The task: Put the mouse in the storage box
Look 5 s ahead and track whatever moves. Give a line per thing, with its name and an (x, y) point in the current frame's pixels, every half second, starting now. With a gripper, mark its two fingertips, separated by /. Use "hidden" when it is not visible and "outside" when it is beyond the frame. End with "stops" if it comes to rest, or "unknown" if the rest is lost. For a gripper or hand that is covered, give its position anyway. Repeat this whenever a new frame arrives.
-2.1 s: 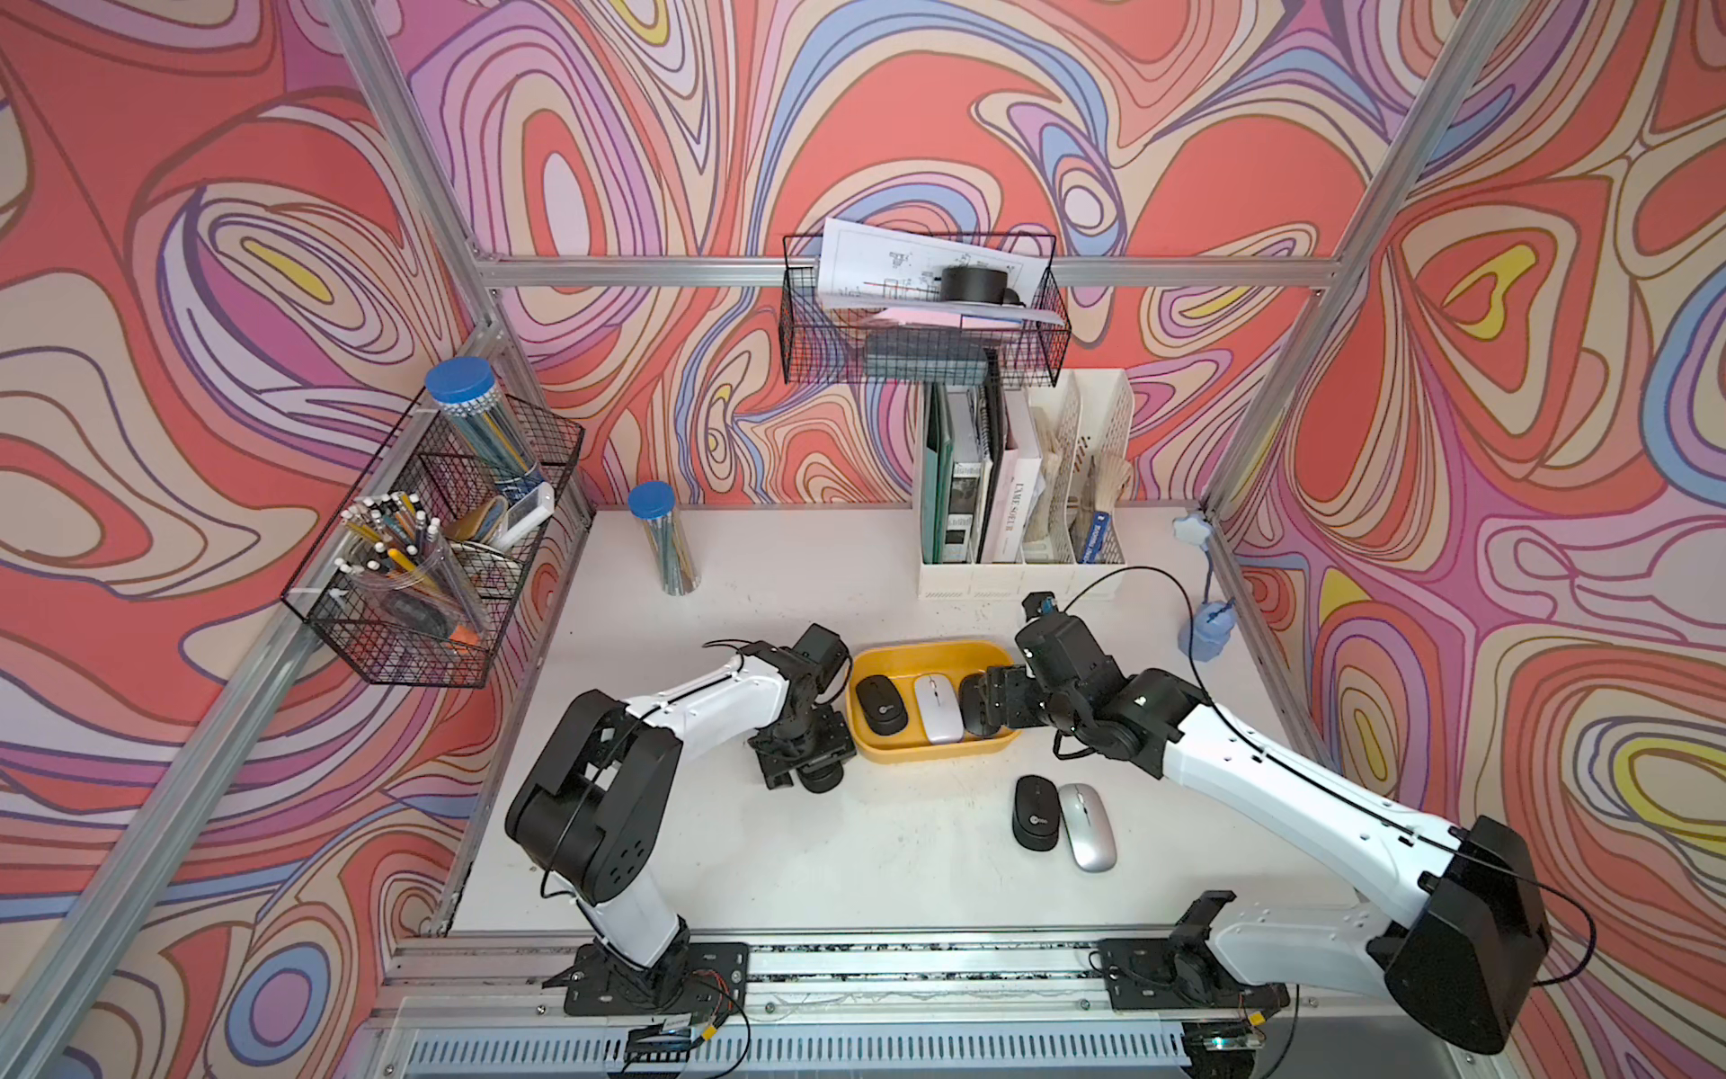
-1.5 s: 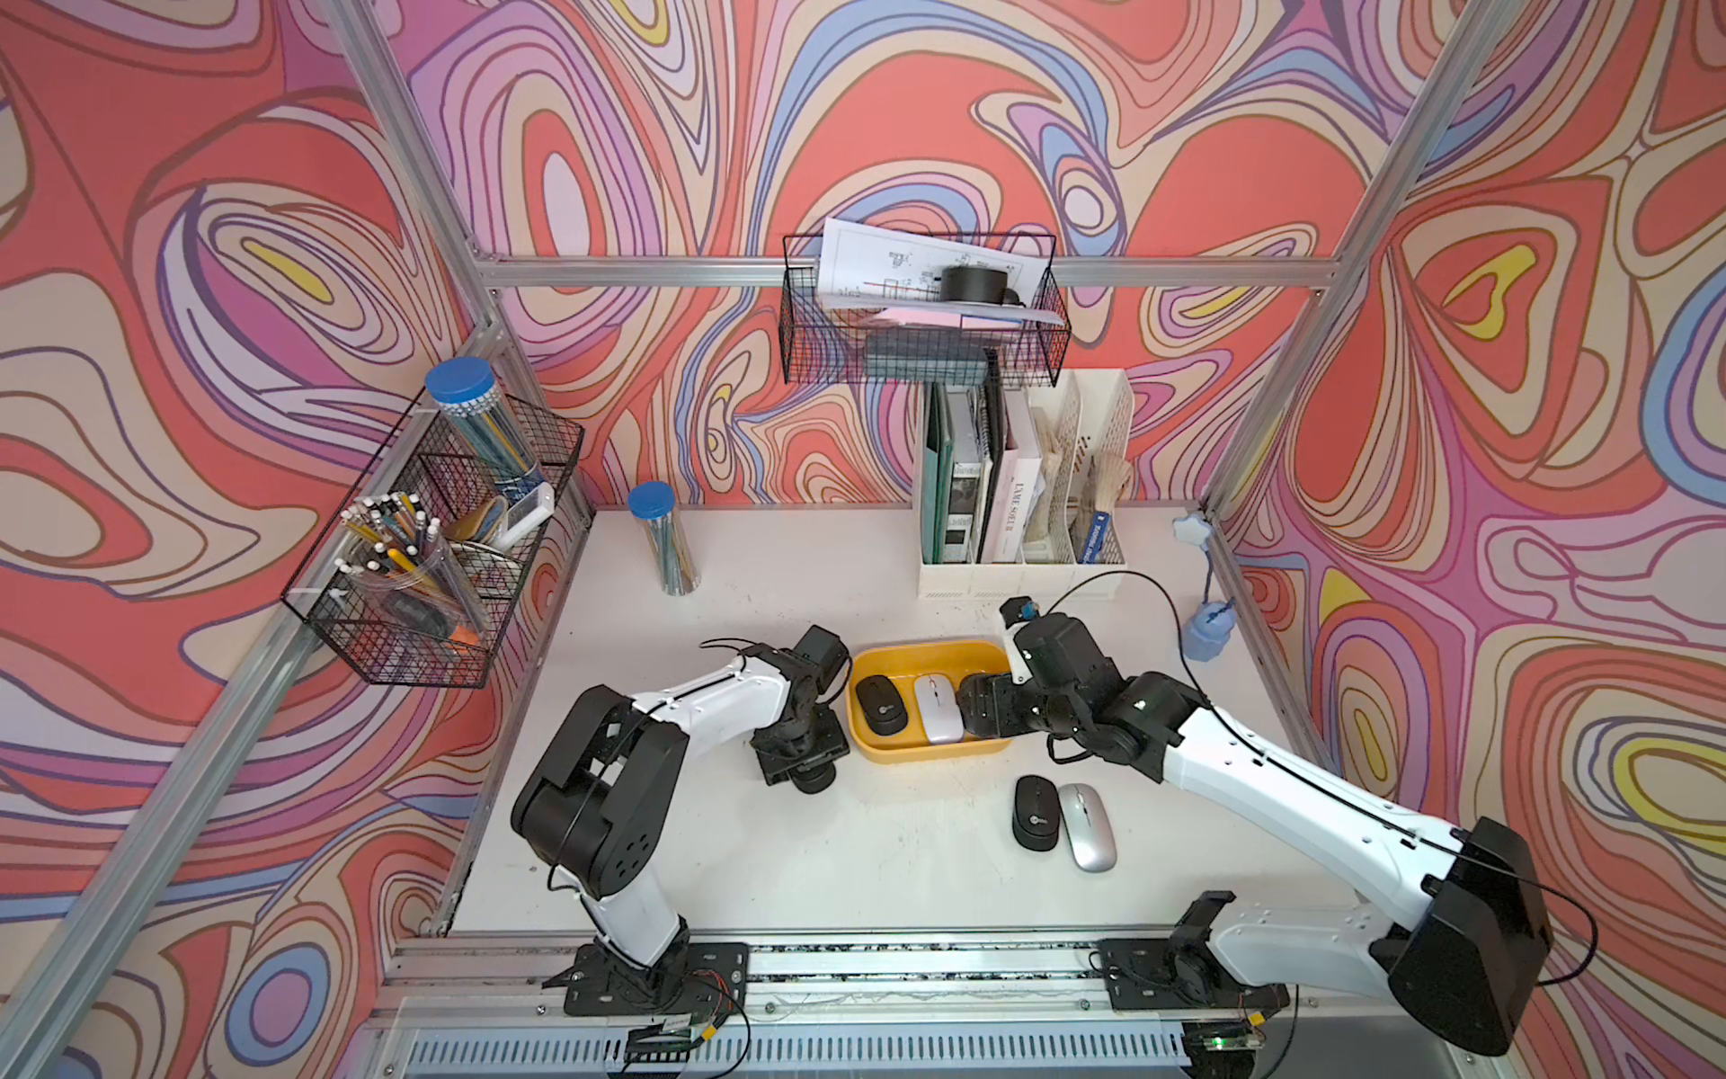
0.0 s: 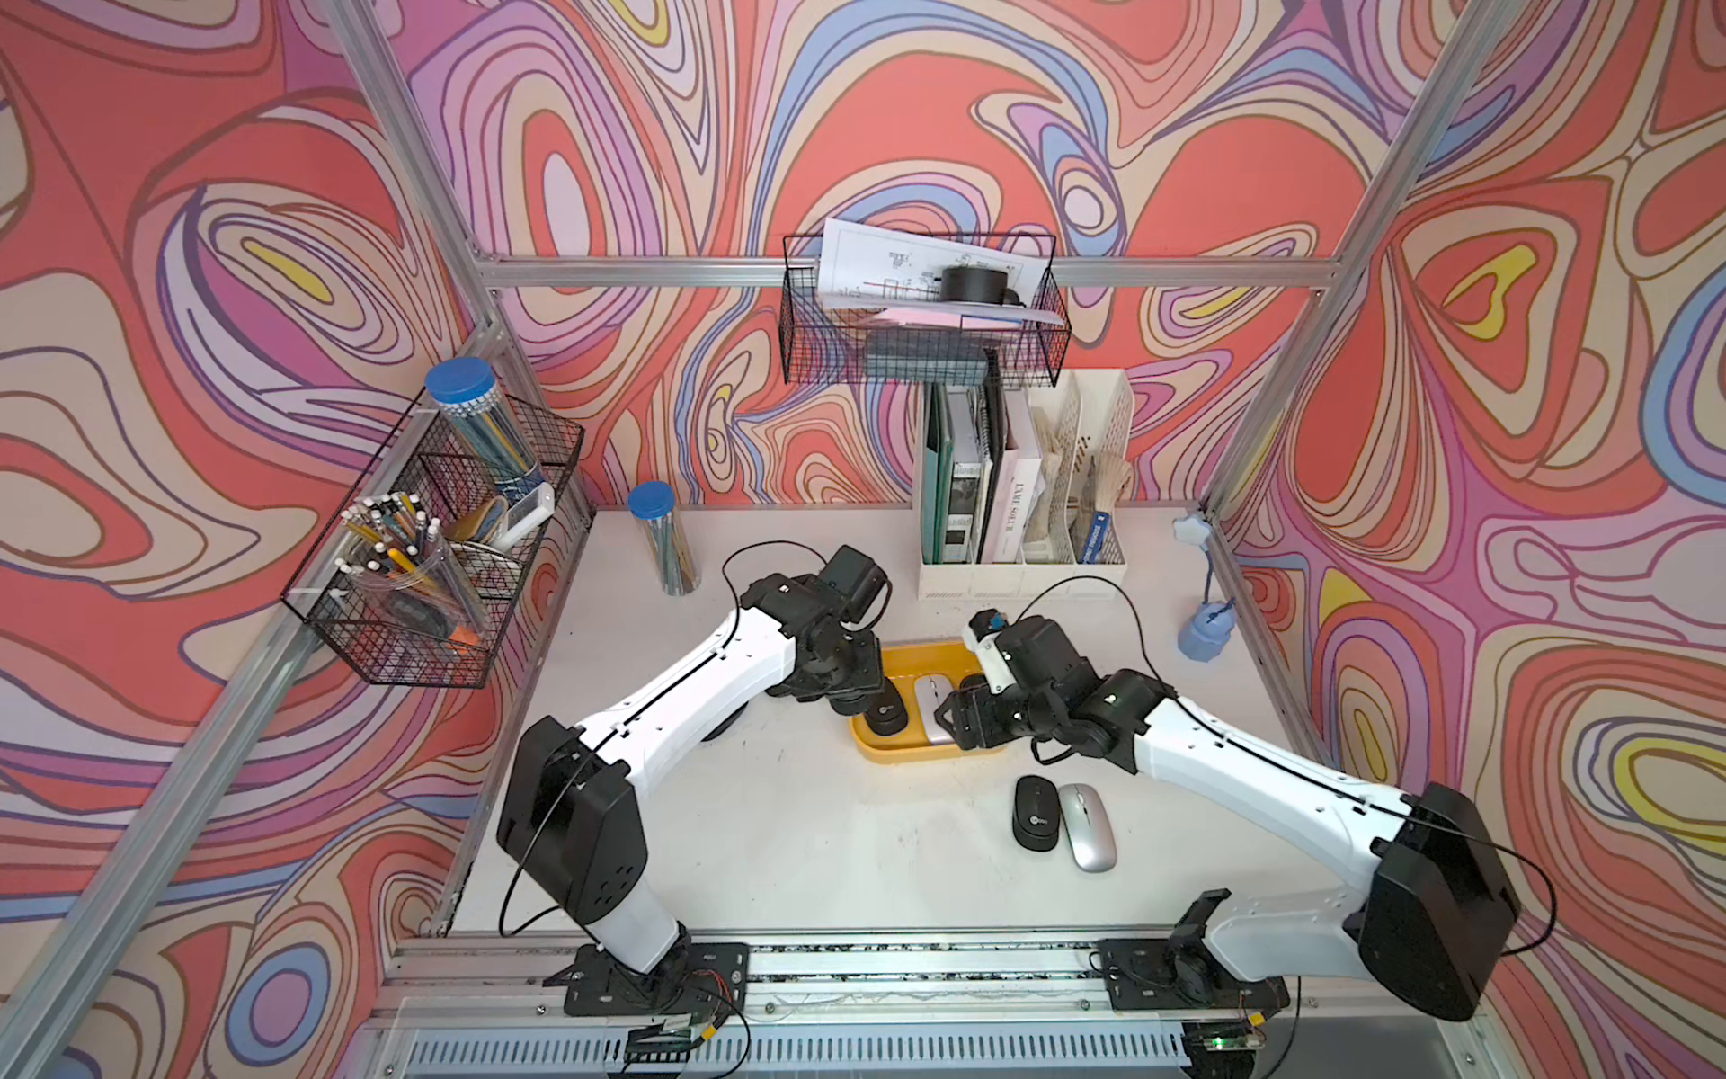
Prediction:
black mouse: (852, 691) (908, 699) (925, 704) (921, 700) stops
robot's left gripper: (831, 688)/(874, 682) (907, 695)/(949, 696) (911, 707)/(952, 708) (904, 699)/(945, 699) (901, 699)/(941, 698) (894, 695)/(938, 695) (889, 685)/(938, 686) (871, 701)/(924, 704) (886, 781)/(934, 791) stops
robot's right gripper: (940, 716)/(985, 703) (982, 703)/(1030, 696) (990, 710)/(1040, 708) (996, 718)/(1048, 718) (997, 722)/(1051, 723) (996, 724)/(1050, 725) (996, 727)/(1050, 729) (1004, 751)/(1060, 758) (1011, 786)/(1070, 797) (1010, 805)/(1070, 816) (1004, 807)/(1063, 817)

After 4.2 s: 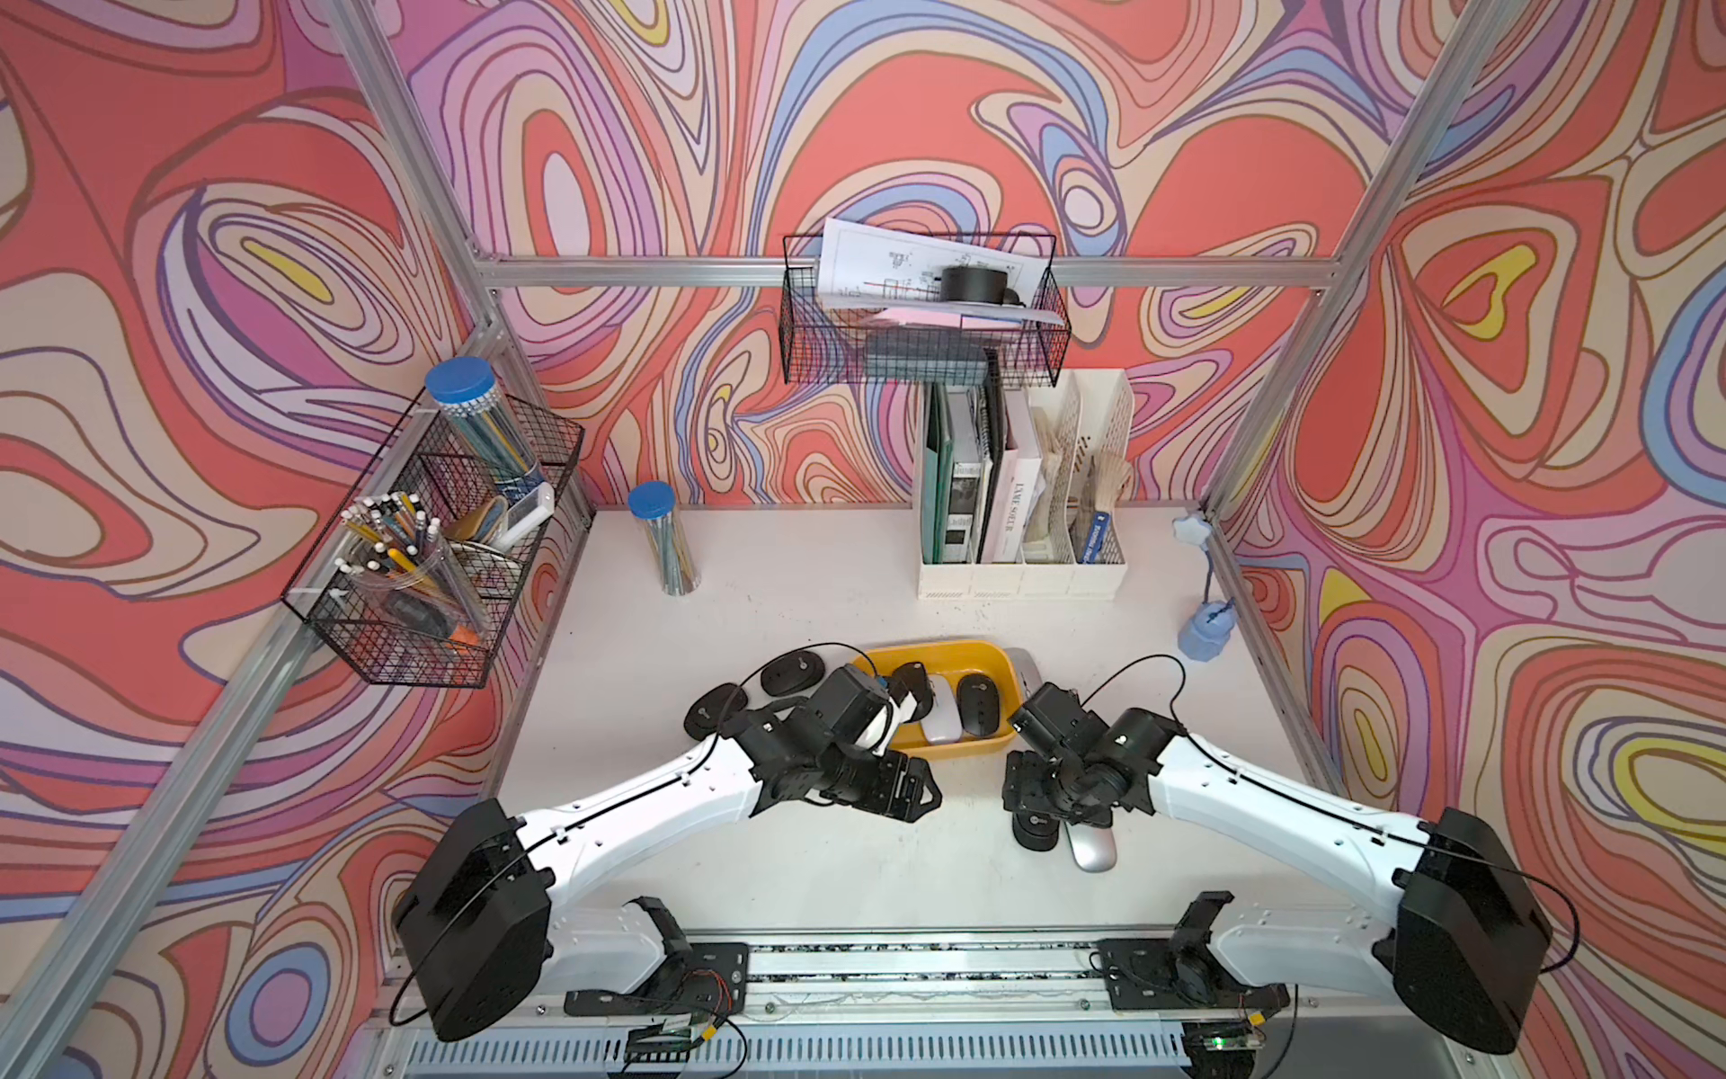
black mouse: (1036, 812) (1036, 812) (1036, 812) (1030, 808) (1020, 784) (968, 712) (952, 688) stops
robot's left gripper: (891, 791)/(938, 801) (894, 787)/(942, 798) (895, 785)/(943, 795) (904, 789)/(950, 797) (901, 785)/(948, 792) (859, 727)/(904, 719) (835, 708)/(879, 693) (838, 715)/(882, 699) (849, 709)/(891, 692) stops
robot's right gripper: (1008, 794)/(1067, 805) (1008, 806)/(1067, 817) (1005, 811)/(1064, 821) (1009, 814)/(1052, 819) (1004, 796)/(1048, 800) (951, 717)/(994, 715) (937, 694)/(977, 689) (939, 688)/(978, 682) (937, 686)/(975, 681) stops

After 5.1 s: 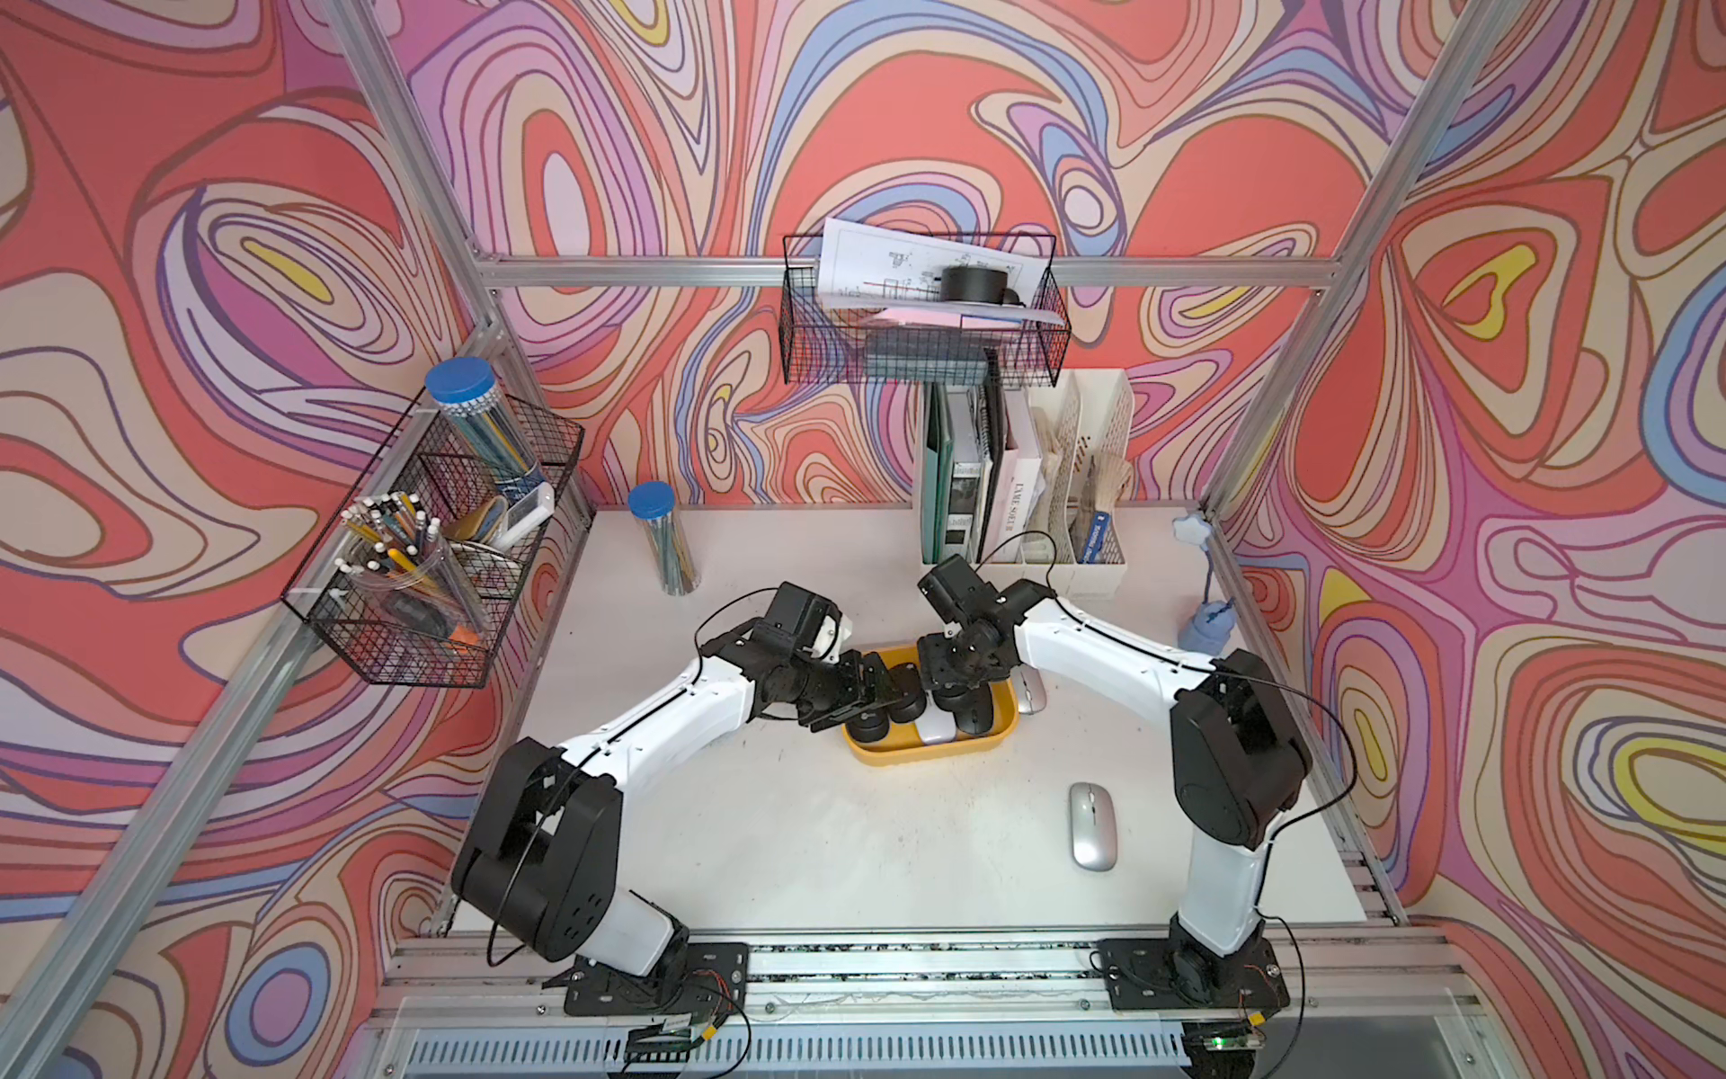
silver mouse: (1092, 825) (1092, 825) (1092, 825) (1092, 825) (1084, 824) (1071, 817) (1060, 809) (1058, 774) (1013, 734) (930, 709) (878, 702)
robot's left gripper: (861, 714)/(902, 696) (877, 711)/(918, 694) (921, 739)/(967, 735) (929, 749)/(976, 746) (933, 757)/(980, 755) (935, 756)/(983, 753) (931, 757)/(979, 755) (926, 744)/(975, 743) (858, 710)/(904, 696) (800, 719)/(839, 691) (769, 715)/(811, 685)
robot's right gripper: (926, 673)/(972, 669) (943, 666)/(994, 661) (1044, 740)/(1110, 745) (1061, 809)/(1126, 826) (1056, 820)/(1116, 836) (1042, 811)/(1095, 824) (1036, 802)/(1079, 811) (1036, 769)/(1077, 778) (992, 725)/(1034, 728) (893, 696)/(933, 692) (852, 699)/(890, 694)

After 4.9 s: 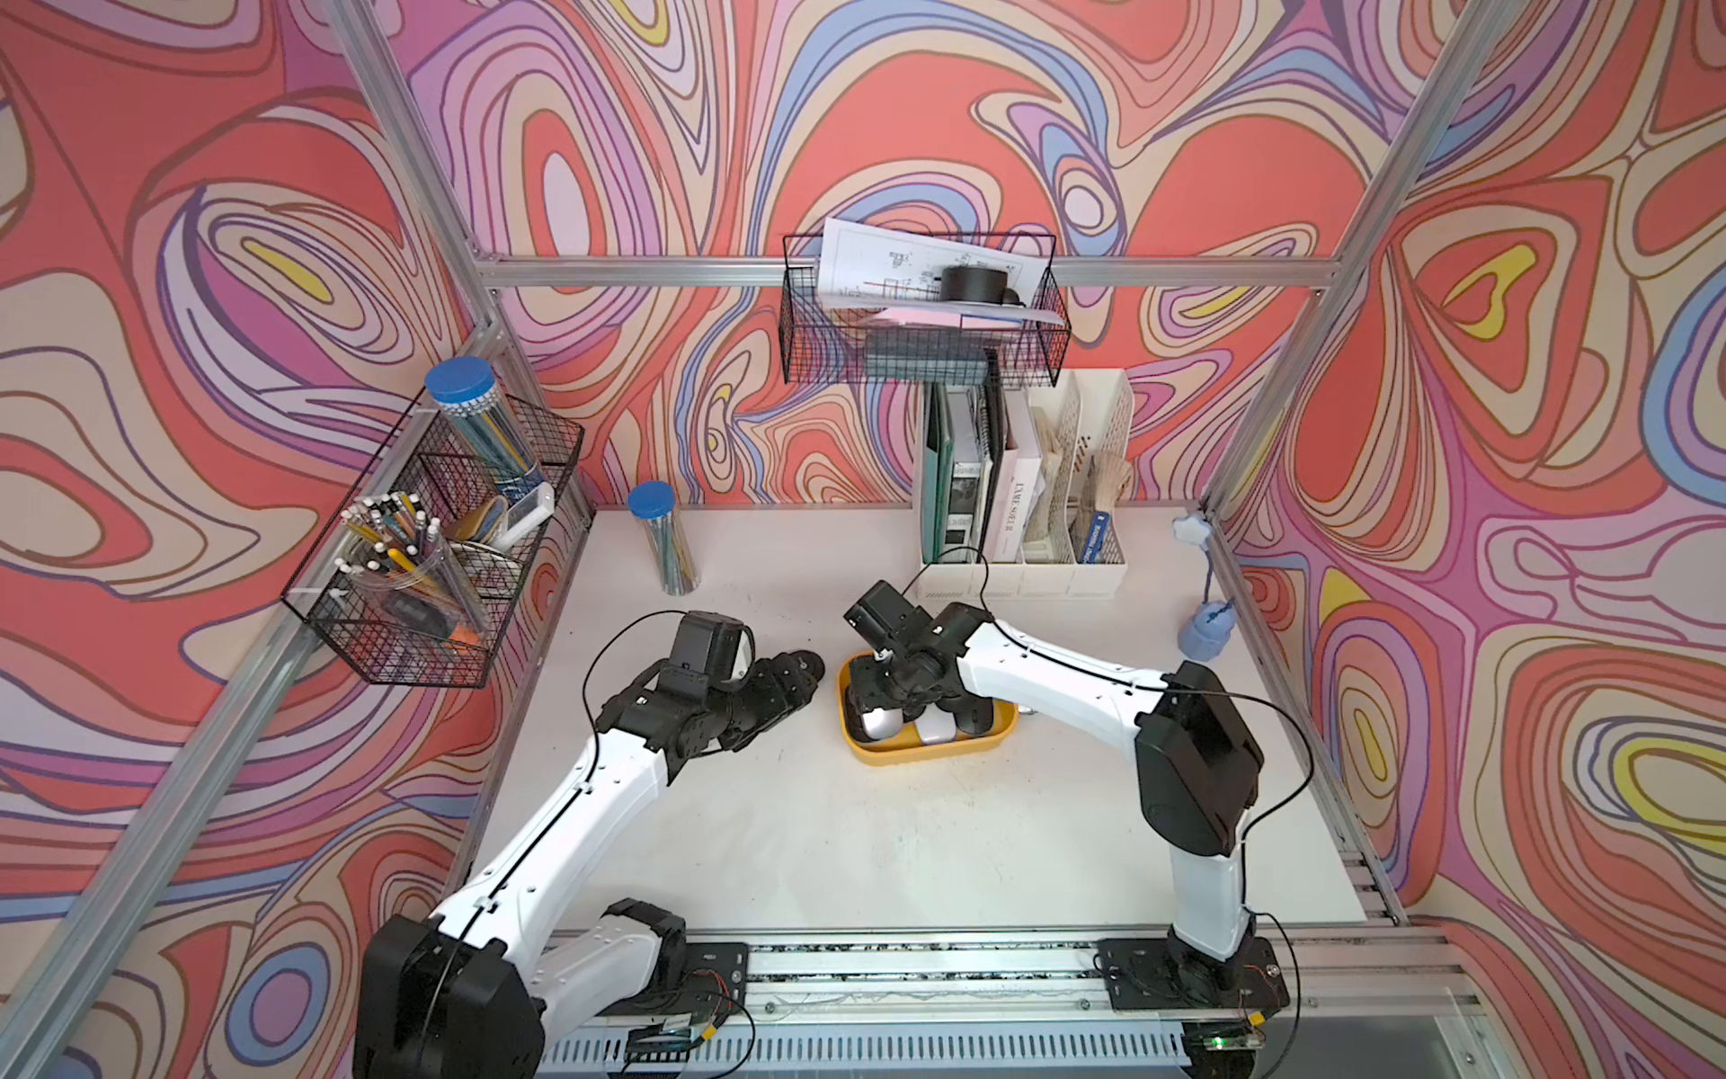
robot's left gripper: (771, 714)/(813, 684) (773, 728)/(815, 698) (800, 737)/(837, 709) (801, 737)/(838, 709) (803, 735)/(840, 707) (805, 726)/(842, 699) (841, 726)/(880, 703) (892, 712)/(934, 698) (893, 712)/(934, 698) (892, 715)/(933, 700) (901, 728)/(943, 715)
robot's right gripper: (855, 696)/(894, 691) (851, 704)/(889, 699) (849, 706)/(886, 700) (848, 708)/(890, 701) (844, 699)/(887, 692) (926, 634)/(975, 634) (1005, 639)/(1055, 647) (1010, 656)/(1058, 664) (1001, 674)/(1050, 680) (1004, 683)/(1042, 685) (1011, 687)/(1048, 690)

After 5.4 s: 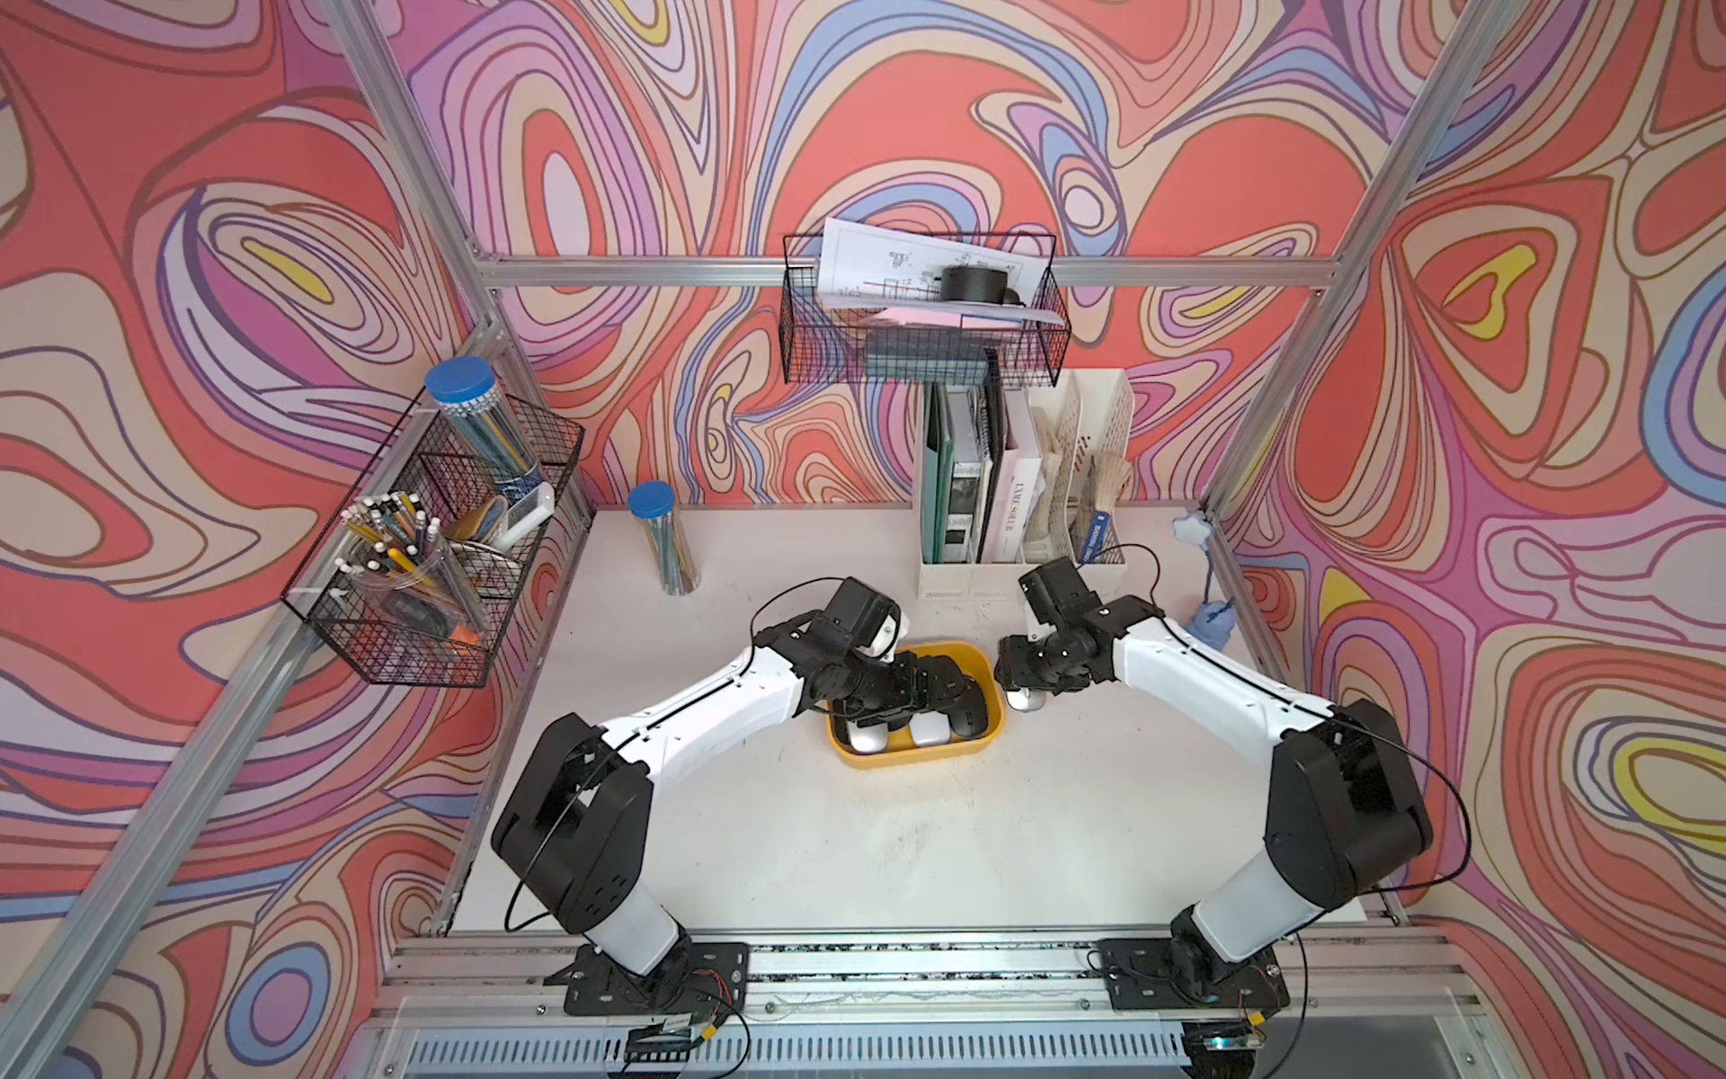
slim silver mouse: (1022, 677) (968, 680) (920, 696) (920, 700) stops
robot's left gripper: (908, 713)/(952, 702) (876, 705)/(921, 692) (822, 706)/(865, 685) (822, 723)/(866, 701) (825, 721)/(867, 699) (825, 722)/(867, 700) (813, 709)/(860, 688) (773, 641)/(828, 632) (767, 611)/(808, 647) (778, 631)/(800, 672) (781, 640)/(800, 681)
robot's right gripper: (999, 675)/(1038, 676) (946, 677)/(984, 672) (896, 693)/(933, 686) (891, 706)/(929, 698) (891, 705)/(932, 696) (891, 707)/(934, 698) (888, 706)/(933, 696) (889, 686)/(937, 675) (897, 686)/(946, 671) (876, 696)/(924, 677) (854, 677)/(901, 657)

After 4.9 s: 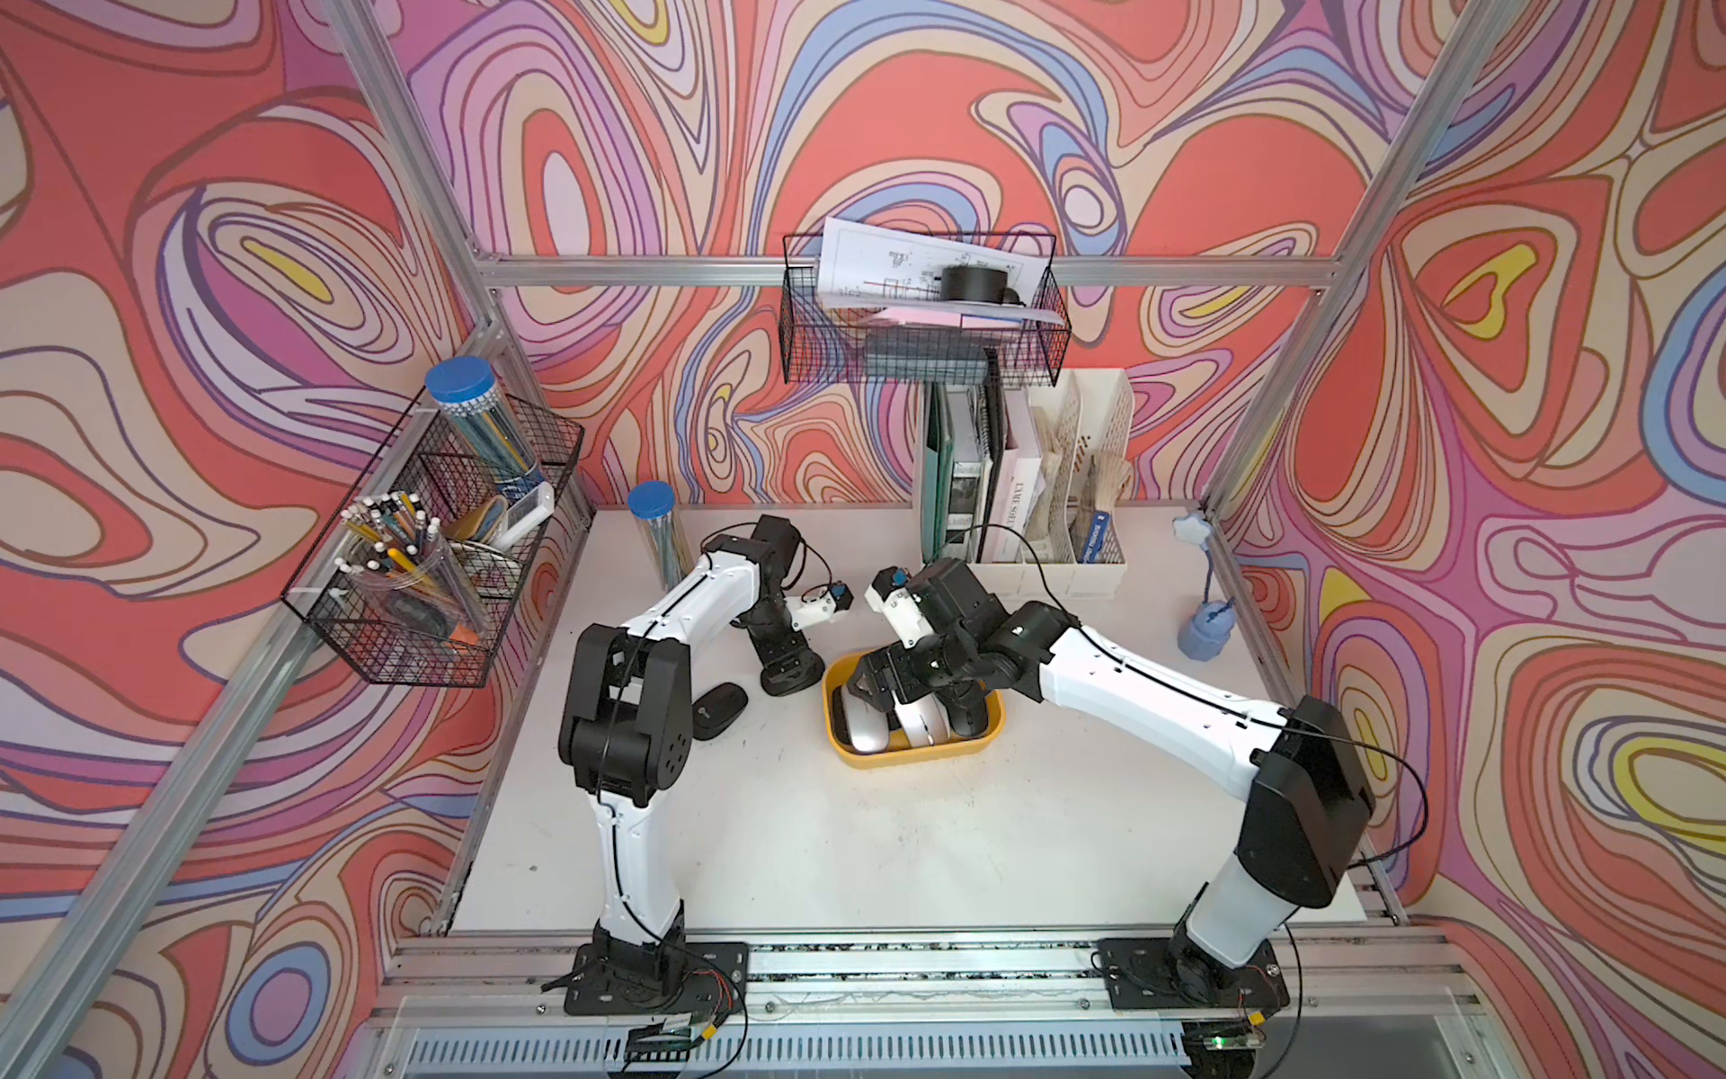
black mouse: (790, 672) (790, 672) (790, 672) (788, 674) (785, 677) (775, 663) (773, 651) (819, 661) (894, 685) (946, 703) (955, 709)
robot's left gripper: (780, 637)/(799, 678) (785, 646)/(805, 685) (790, 654)/(809, 688) (791, 661)/(808, 687) (785, 662)/(806, 687) (764, 650)/(791, 673) (757, 638)/(788, 660) (805, 640)/(839, 662) (892, 667)/(922, 696) (940, 678)/(966, 711) (946, 678)/(970, 712)
robot's right gripper: (853, 686)/(899, 664) (867, 672)/(915, 654) (872, 669)/(920, 651) (873, 668)/(919, 651) (873, 668)/(919, 651) (869, 667)/(914, 651) (872, 669)/(917, 654) (907, 668)/(955, 656) (987, 659)/(1042, 663) (1005, 673)/(1062, 679) (1026, 695)/(1085, 702)

